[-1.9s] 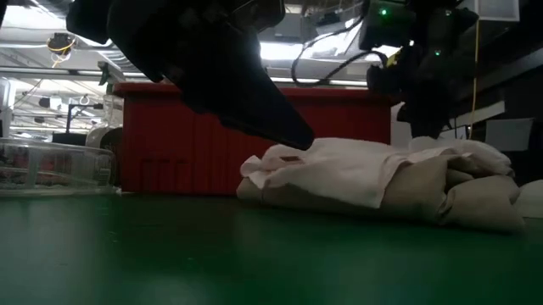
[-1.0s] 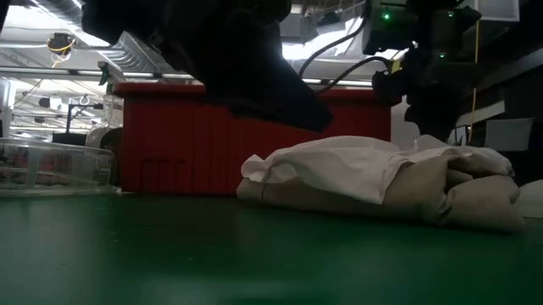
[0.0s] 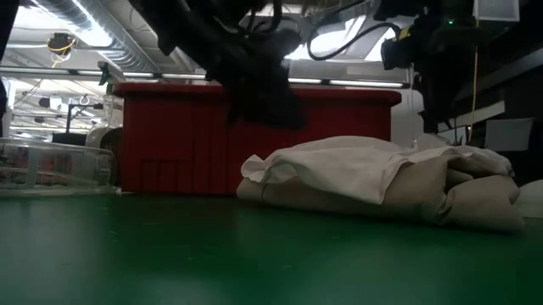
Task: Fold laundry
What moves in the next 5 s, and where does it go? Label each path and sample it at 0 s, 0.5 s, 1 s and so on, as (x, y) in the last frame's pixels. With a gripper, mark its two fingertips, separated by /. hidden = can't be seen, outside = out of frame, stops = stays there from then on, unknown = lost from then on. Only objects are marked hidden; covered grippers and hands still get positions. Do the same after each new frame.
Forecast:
pale pink cloth: (367, 164) (370, 170) (374, 173) (376, 174) (376, 174) (376, 174) (376, 174) (378, 167) (373, 150) (376, 144) (379, 147)
left gripper: (300, 128)/(290, 121) (281, 156)/(271, 151) (281, 159)/(272, 155) (307, 121)/(309, 110) (330, 76)/(339, 56) (333, 104)/(341, 77) (328, 177)/(335, 143) (340, 169)/(341, 151) (351, 123)/(350, 116) (347, 112)/(347, 107) (344, 123)/(344, 118)
right gripper: (435, 134)/(427, 130) (472, 163)/(455, 157) (490, 171)/(470, 166) (483, 161)/(469, 156) (477, 156)/(467, 152) (477, 156)/(466, 152) (477, 156)/(466, 152) (477, 155)/(466, 151) (466, 133)/(455, 129) (424, 101)/(419, 95) (400, 89)/(397, 84)

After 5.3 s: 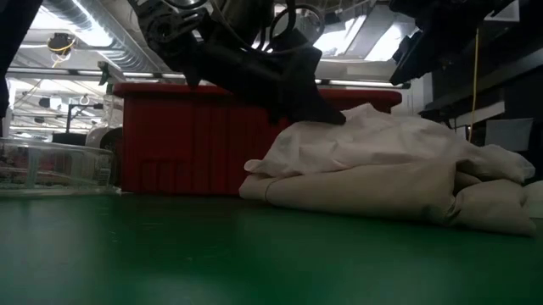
pale pink cloth: (379, 147) (383, 155) (385, 157) (387, 159) stops
left gripper: (344, 123)/(344, 118) (337, 122)/(333, 116) (327, 140)/(322, 135) (318, 159)/(311, 154) (314, 168)/(305, 165) (317, 166)/(310, 163) (320, 163)/(314, 161) (315, 110)/(316, 105) (309, 95)/(313, 87) stops
right gripper: (394, 85)/(390, 80) (378, 78)/(375, 72) (384, 109)/(378, 103) (389, 139)/(380, 135) (396, 159)/(384, 155) (402, 163)/(391, 159) (409, 167)/(397, 163) (434, 141)/(421, 137) (485, 148)/(470, 142) (517, 167)/(498, 157) (519, 169)/(506, 159)

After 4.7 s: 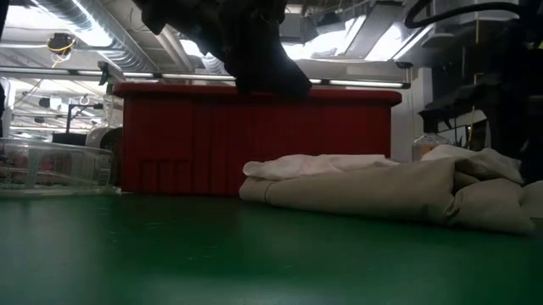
pale pink cloth: (386, 164) (384, 162) (356, 157) (339, 157) (334, 159) (331, 160) (329, 161) stops
left gripper: (305, 93)/(310, 86) (305, 94)/(310, 86) (306, 94)/(311, 86) (306, 94)/(311, 86) (306, 94)/(311, 86) (306, 94)/(311, 86) (306, 94)/(312, 86) (316, 95)/(323, 83) (323, 171)/(326, 164) (308, 105)/(313, 94) (252, 80)/(263, 71)
right gripper: (523, 175)/(503, 164) (516, 164)/(507, 157) (411, 130)/(405, 123) (353, 132)/(348, 124) (337, 141)/(331, 131) (330, 139)/(322, 127) (327, 114)/(318, 104) (344, 108)/(336, 102) (387, 156)/(372, 148) (357, 139)/(350, 132) (353, 133)/(344, 128)

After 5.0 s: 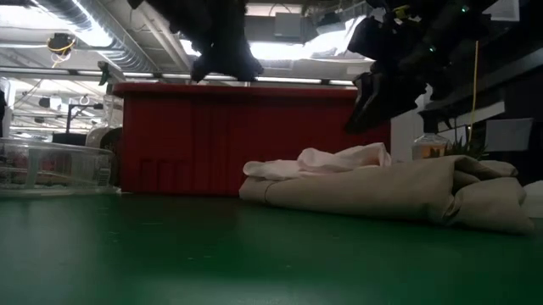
pale pink cloth: (327, 163) (327, 163) (327, 163) (327, 163) (327, 161) (324, 151) (334, 145) (347, 145) (352, 143) (353, 141) (361, 145)
left gripper: (252, 80)/(263, 71) (240, 138)/(248, 130) (248, 153)/(261, 144) (249, 164)/(261, 157) (257, 165)/(267, 160) (291, 128)/(297, 123) (329, 108)/(333, 104) (353, 108)/(358, 104) (359, 101)/(364, 97) (360, 97)/(365, 92) (375, 107)/(380, 103)
right gripper: (353, 133)/(344, 128) (353, 133)/(344, 128) (353, 133)/(344, 128) (352, 133)/(344, 128) (352, 133)/(344, 128) (353, 133)/(344, 128) (365, 131)/(357, 125) (373, 140)/(364, 133) (384, 143)/(373, 138) (412, 125)/(399, 125) (410, 131)/(396, 128)

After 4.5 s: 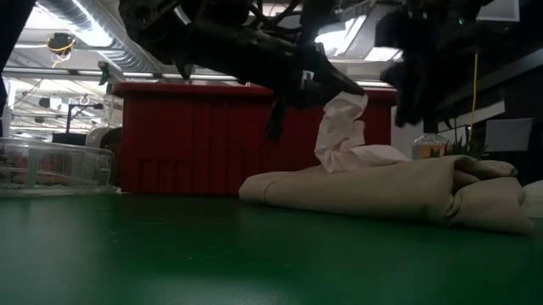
pale pink cloth: (353, 141) (361, 145) (368, 148) (372, 149) (361, 145) (358, 144) (358, 144) (358, 144) (357, 145) (360, 145) (370, 147)
left gripper: (360, 97)/(365, 92) (375, 107)/(380, 103) (390, 118)/(395, 113) (397, 121)/(403, 114) (370, 92)/(385, 79) (361, 86)/(381, 75) (370, 90)/(386, 79) (368, 100)/(384, 88) (363, 108)/(378, 94) (360, 106)/(374, 94) (356, 120)/(371, 111)
right gripper: (412, 125)/(399, 125) (410, 131)/(396, 128) (407, 137)/(394, 132) (402, 139)/(390, 132) (390, 122)/(378, 114) (390, 109)/(379, 103) (403, 121)/(389, 117) (405, 138)/(393, 133) (396, 146)/(388, 142) (392, 145)/(386, 142) (401, 148)/(395, 144)

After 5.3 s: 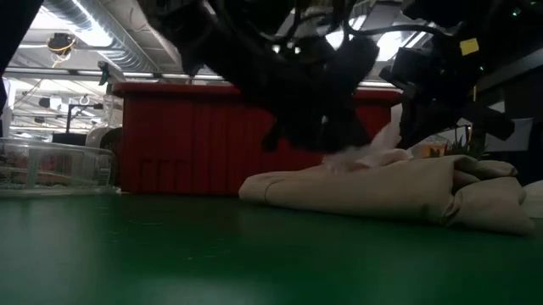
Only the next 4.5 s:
pale pink cloth: (373, 153) (372, 157) (371, 161) (370, 165) (370, 165) (367, 165) stops
left gripper: (353, 152)/(370, 142) (353, 162)/(369, 151) (352, 171)/(369, 160) (352, 180)/(368, 169) (356, 169)/(373, 159) (348, 154)/(364, 146) (325, 164)/(340, 155) (300, 153)/(313, 143) (278, 115)/(287, 105) (256, 76)/(261, 68)
right gripper: (402, 149)/(396, 146) (404, 152)/(398, 148) (406, 154)/(400, 150) (407, 157)/(401, 152) (406, 138)/(399, 134) (412, 153)/(402, 148) (416, 170)/(405, 165) (395, 151)/(385, 146) (361, 119)/(353, 115) (326, 87)/(320, 83)

